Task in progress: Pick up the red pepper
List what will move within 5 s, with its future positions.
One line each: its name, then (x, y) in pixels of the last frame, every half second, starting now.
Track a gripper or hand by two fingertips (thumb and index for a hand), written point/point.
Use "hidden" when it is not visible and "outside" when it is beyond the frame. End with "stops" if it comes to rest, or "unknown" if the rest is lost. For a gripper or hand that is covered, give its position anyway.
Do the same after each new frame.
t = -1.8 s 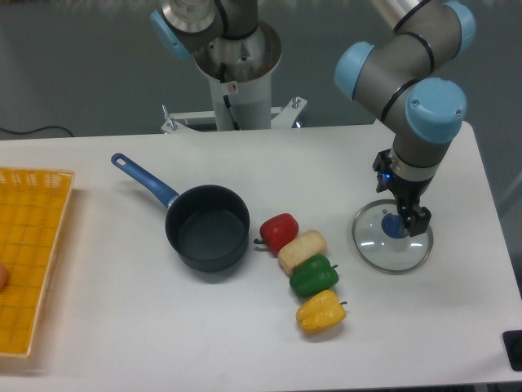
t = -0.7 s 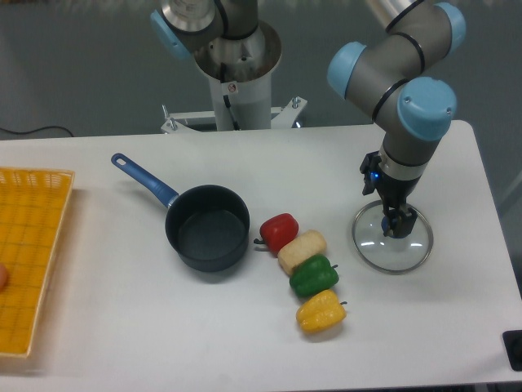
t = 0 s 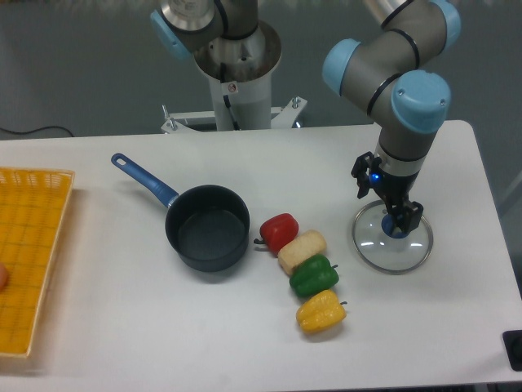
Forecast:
gripper: (393, 230)/(363, 198) (384, 231)/(353, 198) (361, 230)/(333, 196) (335, 230)/(311, 195) (305, 230)/(287, 193) (298, 231)/(280, 196) (294, 238)/(275, 205) (290, 243)/(271, 210) (289, 245)/(271, 212) (289, 237)/(279, 219) (289, 237)/(280, 221)

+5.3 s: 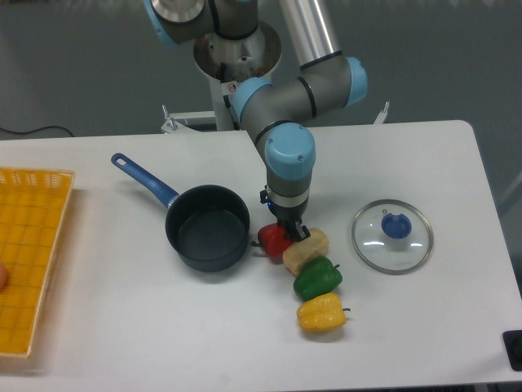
red pepper: (275, 239) (271, 243) (268, 246) stops
dark saucepan with blue handle: (199, 221) (199, 221) (199, 221) (199, 221) (198, 221) (194, 220) (193, 220) (193, 220) (187, 226) (173, 237) (146, 252)
human hand: outside outside outside outside outside outside outside (127, 316)/(131, 325) (144, 274)/(149, 286) (146, 259)/(150, 271) (121, 278)/(126, 290)
gripper: (289, 236)/(282, 223) (288, 234)/(282, 224) (289, 233)/(285, 225) (297, 246)/(277, 215) (281, 264)/(255, 232) (278, 261)/(249, 232) (282, 258)/(252, 230) (275, 243)/(264, 230) (264, 226)/(264, 226) (252, 223)/(252, 223) (243, 226)/(242, 226)

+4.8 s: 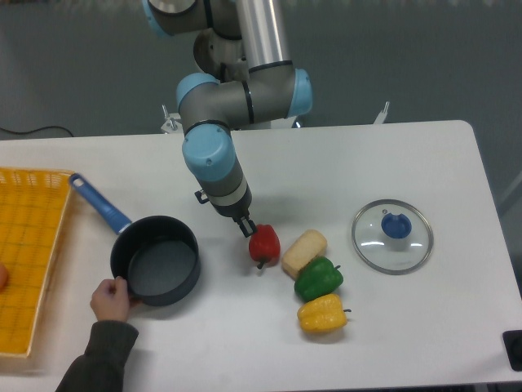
red pepper: (264, 246) (264, 246) (264, 246) (264, 246) (264, 246) (264, 246) (264, 246) (263, 246) (261, 247) (264, 240) (266, 235)
gripper: (244, 224)/(244, 224) (254, 235)/(243, 218) (275, 237)/(240, 218) (288, 235)/(247, 228) (286, 238)/(246, 232) (285, 243)/(245, 236) (283, 245)/(248, 240) (272, 246)/(258, 244) (272, 244)/(259, 242) (266, 247)/(252, 244) (286, 224)/(274, 217)

